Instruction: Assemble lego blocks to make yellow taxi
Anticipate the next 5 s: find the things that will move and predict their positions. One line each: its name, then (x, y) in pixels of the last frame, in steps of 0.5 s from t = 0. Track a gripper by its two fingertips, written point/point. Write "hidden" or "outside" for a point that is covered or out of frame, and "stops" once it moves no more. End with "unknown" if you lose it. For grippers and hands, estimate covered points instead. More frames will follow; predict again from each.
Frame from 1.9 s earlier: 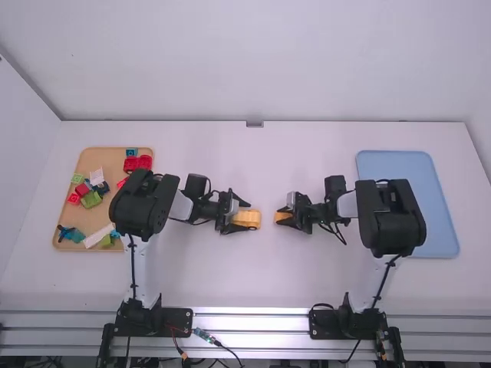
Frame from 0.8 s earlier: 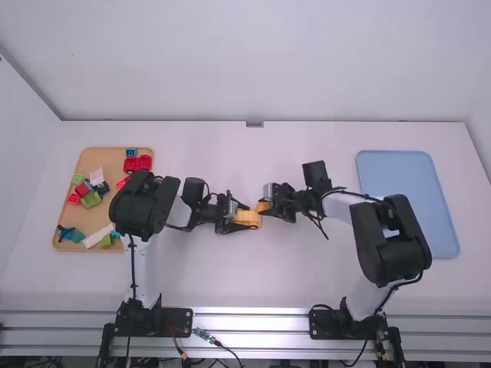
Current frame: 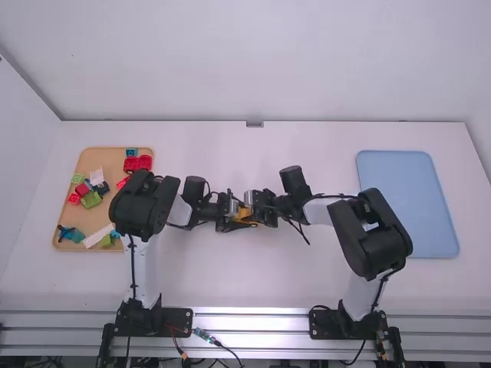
robot's right gripper: (242, 217)/(242, 208) (241, 218)/(241, 210) (240, 216)/(240, 208) (239, 218)/(239, 210) (238, 216)/(238, 208) (238, 215)/(238, 207) (238, 215)/(238, 207) (238, 218)/(239, 206) (244, 223)/(245, 205) (245, 219)/(246, 197) (254, 209)/(259, 185)

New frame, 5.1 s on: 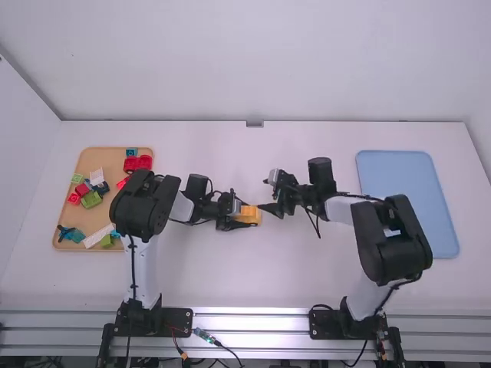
yellow lego car base with wheels: (246, 217) (246, 217) (245, 216) (245, 216) (245, 216) (245, 216) (244, 215) (248, 209) (281, 196) (345, 196) (395, 196)
yellow lego roof brick: (247, 211) (247, 211) (245, 209) (245, 209) (245, 209) (245, 209) (245, 209) (249, 204) (282, 191) (347, 192) (398, 194)
robot's left gripper: (250, 208)/(250, 224) (250, 207)/(250, 224) (250, 203)/(250, 229) (244, 197)/(246, 225) (226, 184)/(228, 213) (202, 171)/(206, 201) (203, 172)/(207, 202) (203, 173)/(207, 202) (209, 174)/(212, 204) (230, 179)/(228, 210) (230, 180)/(229, 211)
robot's right gripper: (258, 206)/(263, 182) (281, 203)/(294, 179) (284, 209)/(295, 183) (282, 210)/(293, 183) (260, 220)/(265, 192) (238, 228)/(245, 199) (233, 222)/(240, 198) (234, 217)/(238, 202) (269, 191)/(279, 178) (361, 175)/(380, 170) (386, 190)/(406, 188)

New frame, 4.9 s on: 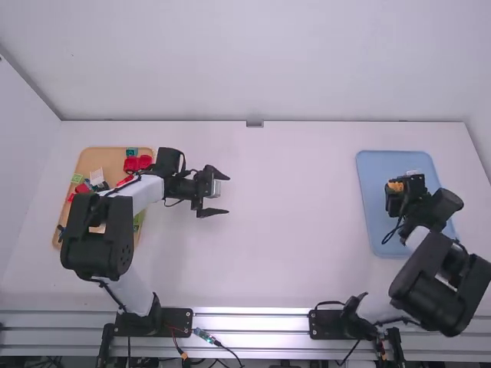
yellow lego car base with wheels: (397, 195) (387, 199) (389, 200) (387, 209) (387, 209) hidden hidden hidden (387, 209) stops
yellow lego roof brick: (400, 193) (390, 197) (392, 198) (393, 209) (393, 209) hidden hidden hidden (393, 209) stops
robot's left gripper: (230, 180)/(229, 211) (230, 180)/(228, 211) (230, 180)/(228, 211) (230, 180)/(228, 211) (226, 169)/(228, 199) (195, 158)/(218, 168) (187, 146)/(213, 155) (172, 168)/(196, 172) (163, 192)/(180, 193) (167, 223)/(172, 223) (168, 229)/(168, 229)
robot's right gripper: (388, 186)/(408, 183) (377, 193)/(394, 191) (380, 194)/(398, 192) (375, 195)/(404, 193) (378, 181)/(411, 180) (346, 173)/(380, 170) (310, 174)/(341, 166) (334, 166)/(362, 165) (341, 182)/(360, 182) (344, 214)/(349, 214) (346, 221)/(346, 221)

